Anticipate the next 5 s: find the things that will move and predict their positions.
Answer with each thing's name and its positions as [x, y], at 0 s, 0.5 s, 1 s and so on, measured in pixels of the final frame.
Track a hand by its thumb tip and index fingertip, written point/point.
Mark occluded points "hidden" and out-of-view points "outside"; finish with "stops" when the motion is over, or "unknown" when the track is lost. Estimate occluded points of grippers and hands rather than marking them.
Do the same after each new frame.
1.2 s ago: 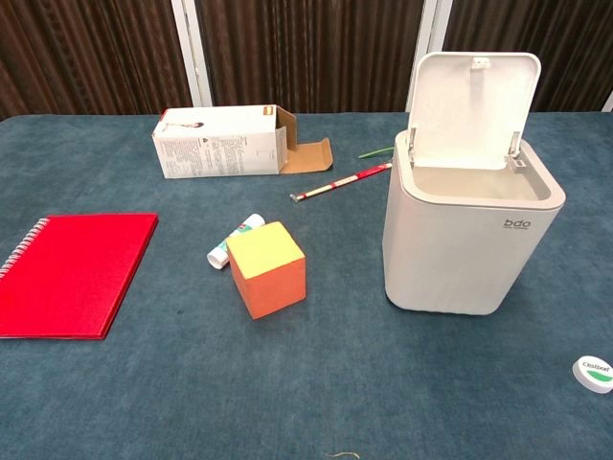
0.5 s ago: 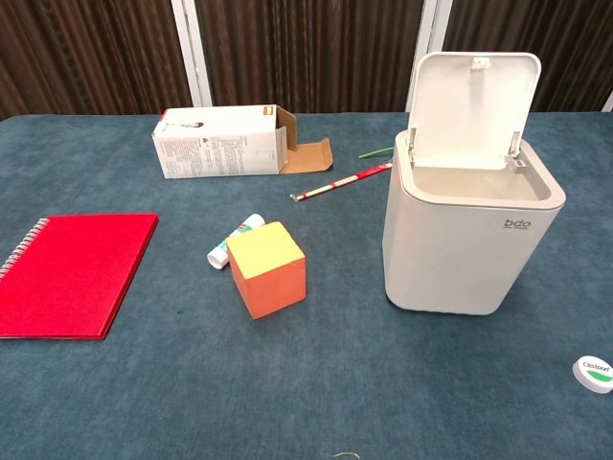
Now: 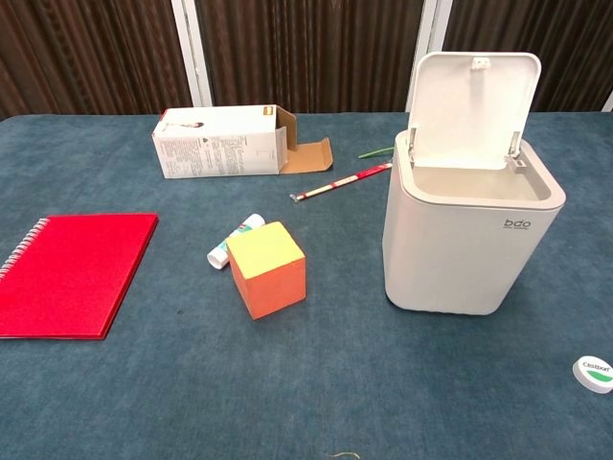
white round cap with green logo: [595, 375] [595, 375] [595, 375] [595, 375] [596, 368] [603, 266] [595, 164] [532, 155] hidden hidden hidden
black robot hand: outside [611, 374]/[589, 319] [611, 395]/[566, 343] [607, 398]/[564, 352] [601, 389]/[576, 353] [606, 288]/[592, 251] [596, 187]/[587, 146] [531, 173]/[516, 134] [534, 166]/[506, 105] outside outside

